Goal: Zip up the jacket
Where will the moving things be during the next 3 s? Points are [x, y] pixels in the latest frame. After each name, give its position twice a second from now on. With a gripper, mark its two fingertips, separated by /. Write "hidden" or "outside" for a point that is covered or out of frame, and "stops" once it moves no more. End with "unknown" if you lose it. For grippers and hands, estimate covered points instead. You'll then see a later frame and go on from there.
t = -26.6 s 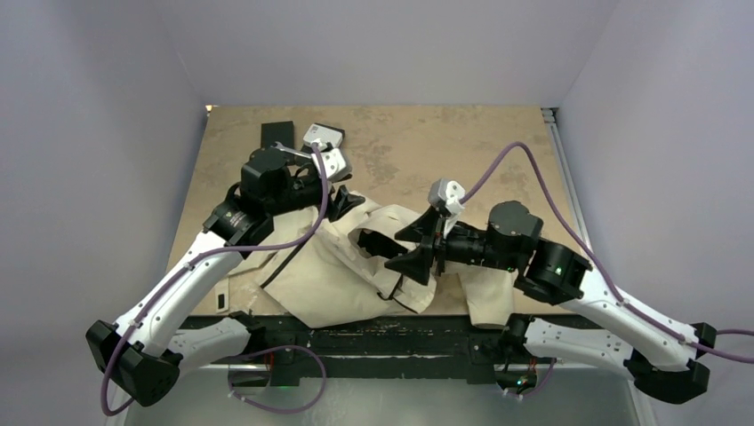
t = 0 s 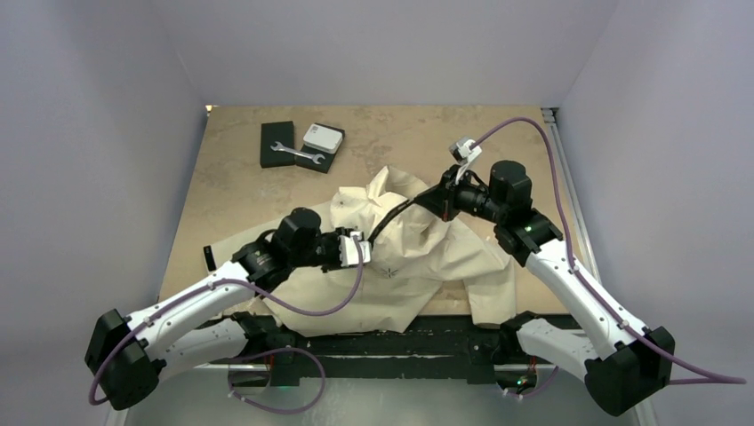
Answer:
cream jacket with black zipper: [379, 257] [374, 259] [368, 261] [365, 261] [363, 261] stops
robot's left gripper: [357, 245]/[359, 256] [376, 245]/[376, 247] [377, 245]/[377, 246] [375, 254]/[375, 255] stops
robot's right gripper: [417, 196]/[417, 196] [420, 189]/[443, 167] [383, 238]/[392, 203] [373, 233]/[382, 207] [371, 227]/[380, 203] [357, 234]/[364, 217] [356, 232]/[357, 232]

